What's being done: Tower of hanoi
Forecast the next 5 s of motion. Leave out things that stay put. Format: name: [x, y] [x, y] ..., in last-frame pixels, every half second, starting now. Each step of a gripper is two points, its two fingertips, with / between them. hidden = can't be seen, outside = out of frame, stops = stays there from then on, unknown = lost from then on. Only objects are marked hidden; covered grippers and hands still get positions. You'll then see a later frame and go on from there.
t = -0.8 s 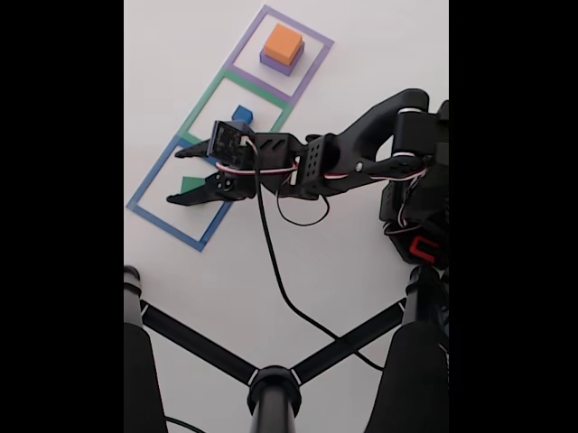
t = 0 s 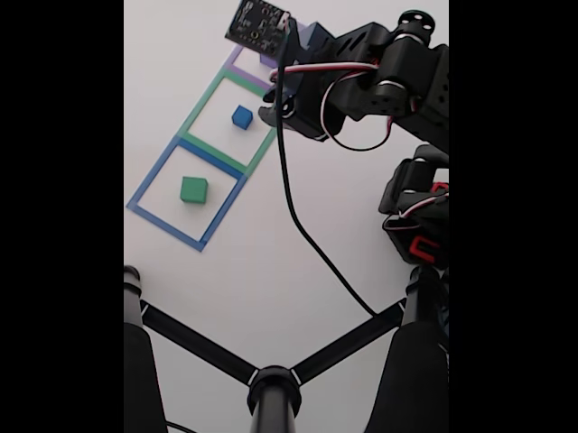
black robot gripper: [265, 97]/[260, 112] [318, 70]/[311, 82] [313, 72]/[299, 93] [282, 77]/[248, 125] [275, 79]/[241, 131] [266, 88]/[235, 138] [256, 95]/[228, 141] [248, 101]/[224, 141] [244, 104]/[224, 136] [244, 105]/[232, 123] [250, 107]/[239, 124]

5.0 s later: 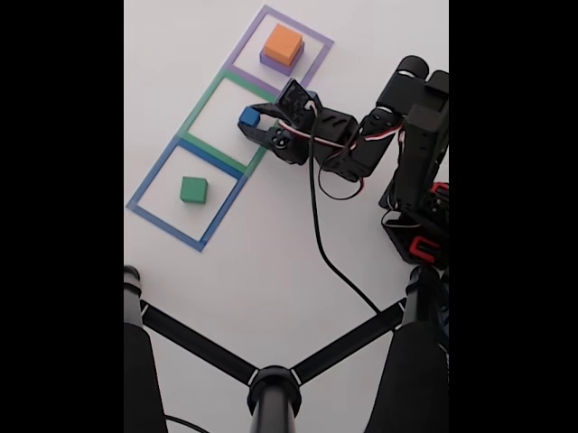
small blue cube: [249, 117] [234, 96] [257, 111] [281, 126] [247, 151] [223, 164] [210, 172] [196, 179] [187, 182] stops
black robot gripper: [250, 107]/[239, 124] [235, 86]/[223, 105] [257, 100]/[247, 123] [280, 114]/[272, 141] [247, 139]/[240, 164] [220, 154]/[215, 175] [206, 161]/[201, 183] [191, 169]/[188, 191] [181, 171]/[179, 194] [182, 170]/[178, 192] [185, 168]/[181, 192]

